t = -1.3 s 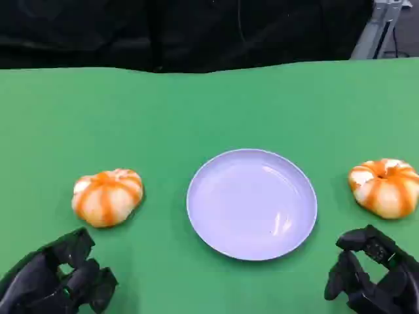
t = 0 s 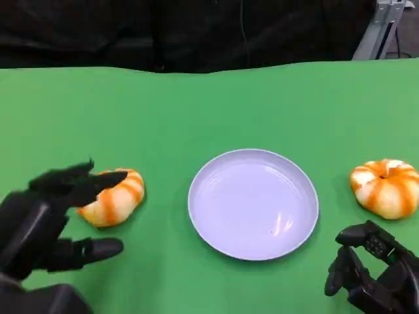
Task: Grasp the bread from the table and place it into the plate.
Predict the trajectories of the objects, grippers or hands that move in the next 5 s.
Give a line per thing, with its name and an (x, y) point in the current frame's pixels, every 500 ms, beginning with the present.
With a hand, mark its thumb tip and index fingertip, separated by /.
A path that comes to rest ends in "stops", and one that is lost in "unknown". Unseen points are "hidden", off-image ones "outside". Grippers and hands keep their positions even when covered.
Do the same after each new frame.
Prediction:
orange-striped bread roll: (107, 198) (107, 198) (107, 198) (108, 196) (109, 194) (110, 196) (111, 198) (114, 197) (120, 195) (131, 182) (178, 177)
left black robot hand: (120, 246)/(124, 175) (117, 237)/(123, 171) (113, 229)/(121, 168) (111, 217)/(120, 162) (115, 222)/(120, 175) (115, 225)/(122, 177) (117, 227)/(124, 179) (121, 224)/(127, 179) (128, 217)/(130, 181) (137, 204)/(136, 167) (178, 199)/(182, 162)

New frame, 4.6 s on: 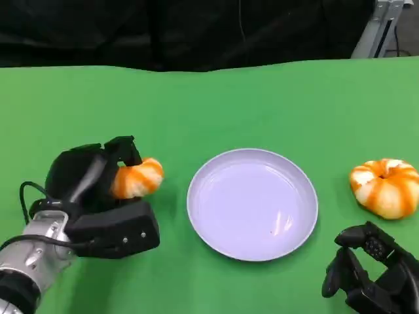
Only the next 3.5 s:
orange-striped bread roll: (134, 179) (189, 177) (223, 183) (242, 194) (228, 201) stops
left black robot hand: (139, 201)/(137, 164) (188, 199)/(194, 162) (218, 206)/(229, 169) (233, 218)/(251, 181) (229, 221)/(250, 158) (226, 201)/(236, 144) (167, 204)/(181, 207) (101, 270)/(114, 310)
right black robot hand: (343, 251)/(335, 241) (342, 251)/(334, 241) (339, 251)/(331, 241) (333, 251)/(326, 241) (333, 250)/(326, 240) (334, 250)/(327, 240) (335, 249)/(327, 239) (338, 249)/(330, 239)

